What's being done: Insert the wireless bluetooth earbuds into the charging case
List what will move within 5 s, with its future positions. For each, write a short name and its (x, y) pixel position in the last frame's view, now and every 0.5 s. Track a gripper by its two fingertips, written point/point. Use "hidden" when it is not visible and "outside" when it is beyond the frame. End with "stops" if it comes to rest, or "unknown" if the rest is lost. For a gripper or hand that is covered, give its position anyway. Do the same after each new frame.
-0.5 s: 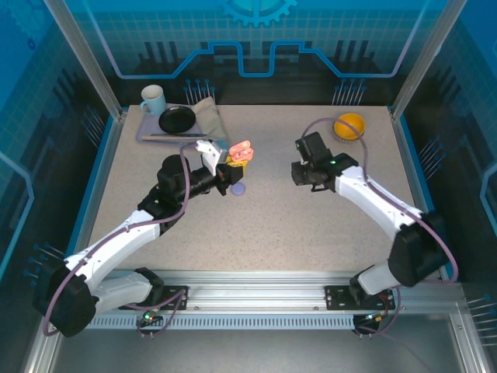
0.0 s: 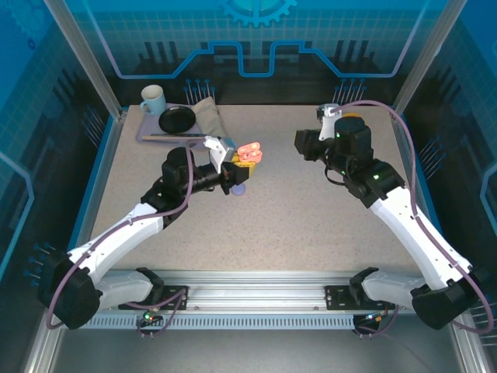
pink charging case: (249, 154) (257, 149) (266, 144) stops
pink earbud: hidden hidden (283, 127) (279, 131) (276, 135) (274, 137) (272, 139) (272, 140) (273, 142) stops
robot's left gripper: (251, 159)/(254, 164) (263, 156)/(266, 160) (268, 150)/(270, 154) (268, 151)/(271, 155) (268, 151)/(271, 155) (268, 151)/(270, 155) (268, 151)/(270, 155) (268, 150)/(270, 154) (268, 147)/(271, 152) (268, 152)/(270, 156) (268, 152)/(270, 156)
robot's right gripper: (298, 133)/(305, 133) (287, 121)/(293, 118) (280, 131)/(285, 127) (278, 135)/(282, 131) (276, 138)/(280, 135) (275, 140)/(278, 137) (272, 143)/(276, 139) (268, 147)/(279, 138) (282, 131)/(299, 122) (286, 127)/(300, 125) (286, 136)/(296, 135)

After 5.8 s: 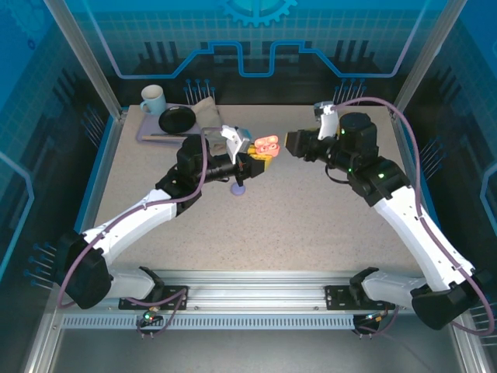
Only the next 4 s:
pink charging case: (266, 147) (269, 156) (271, 165) (281, 166) (281, 193) stops
robot's left gripper: (268, 153)/(271, 157) (270, 163)/(272, 167) (272, 166)/(275, 170) (282, 170)/(285, 171) (280, 198)/(284, 197) (258, 196)/(281, 192) (204, 157)/(232, 164) (159, 187)/(186, 187) (164, 176)/(189, 177)
robot's right gripper: (287, 135)/(298, 133) (269, 131)/(279, 131) (268, 156)/(277, 154) (313, 170)/(322, 173) (320, 182)/(331, 186) (318, 177)/(343, 188) (336, 183)/(364, 188) (329, 178)/(357, 178) (320, 175)/(345, 171)

